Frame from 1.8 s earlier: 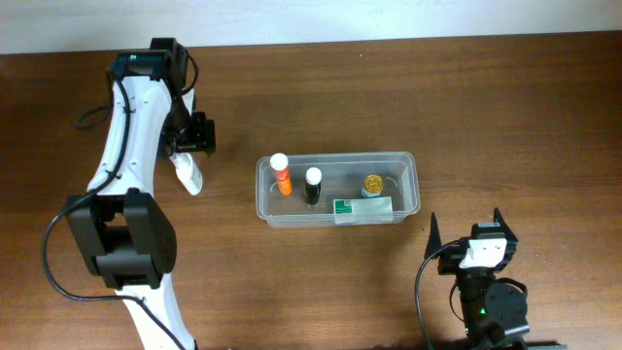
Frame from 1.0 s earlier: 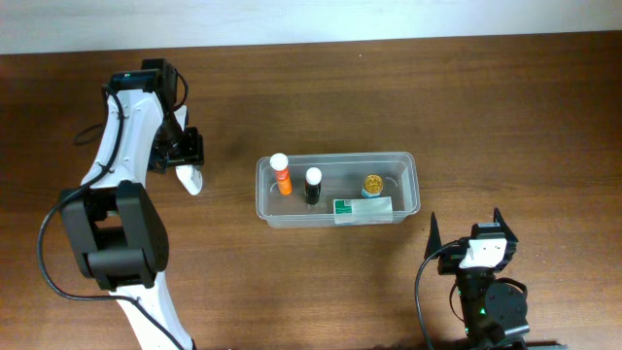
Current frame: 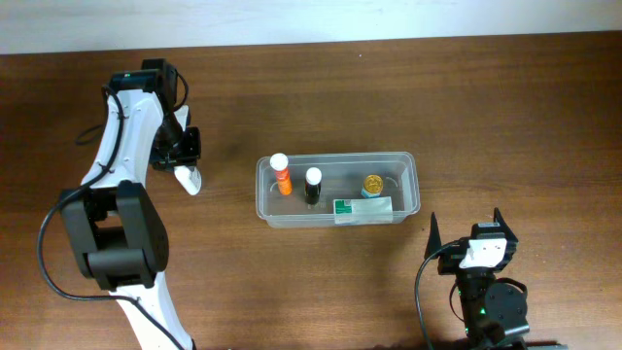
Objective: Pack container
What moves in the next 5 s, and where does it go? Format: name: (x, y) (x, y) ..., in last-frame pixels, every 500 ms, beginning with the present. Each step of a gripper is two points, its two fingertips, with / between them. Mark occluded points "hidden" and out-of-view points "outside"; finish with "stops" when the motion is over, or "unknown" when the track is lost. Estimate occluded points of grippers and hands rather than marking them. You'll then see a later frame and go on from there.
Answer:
small white bottle: (186, 173) (186, 171) (191, 164) (218, 166) (254, 181) (281, 187) (283, 193) (284, 191) (284, 194) stops
robot's left gripper: (177, 171)/(192, 170) (179, 170)/(192, 169) (175, 157)/(190, 155) (208, 166)/(224, 166) (242, 178)/(258, 178) (267, 183)/(284, 184) (273, 186)/(288, 187) (273, 181)/(289, 182) (274, 193)/(288, 194) stops

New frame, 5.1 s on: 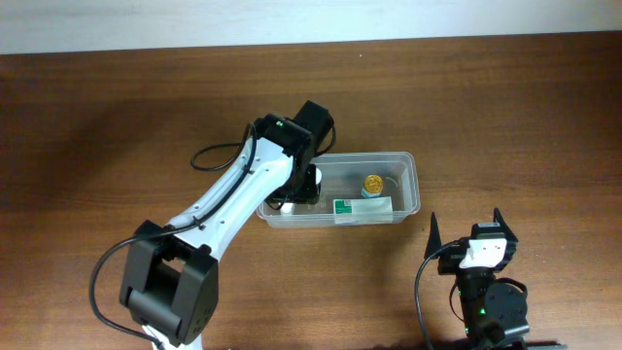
robot's left gripper: (278, 196)/(292, 197) (279, 199)/(292, 199) (272, 202)/(295, 203) (272, 191)/(296, 192) (261, 145)/(291, 143) (166, 142)/(216, 125) (161, 143)/(211, 124) (146, 137)/(200, 115) (34, 197)/(108, 158) outside/(100, 334) (78, 333)/(138, 303)

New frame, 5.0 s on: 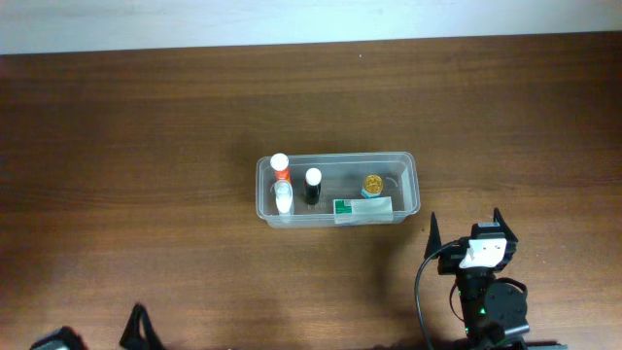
robot's left gripper: (78, 333)/(138, 303) (106, 258)/(158, 235) (130, 217)/(189, 212) (149, 220)/(204, 217) (151, 227)/(204, 221) stops

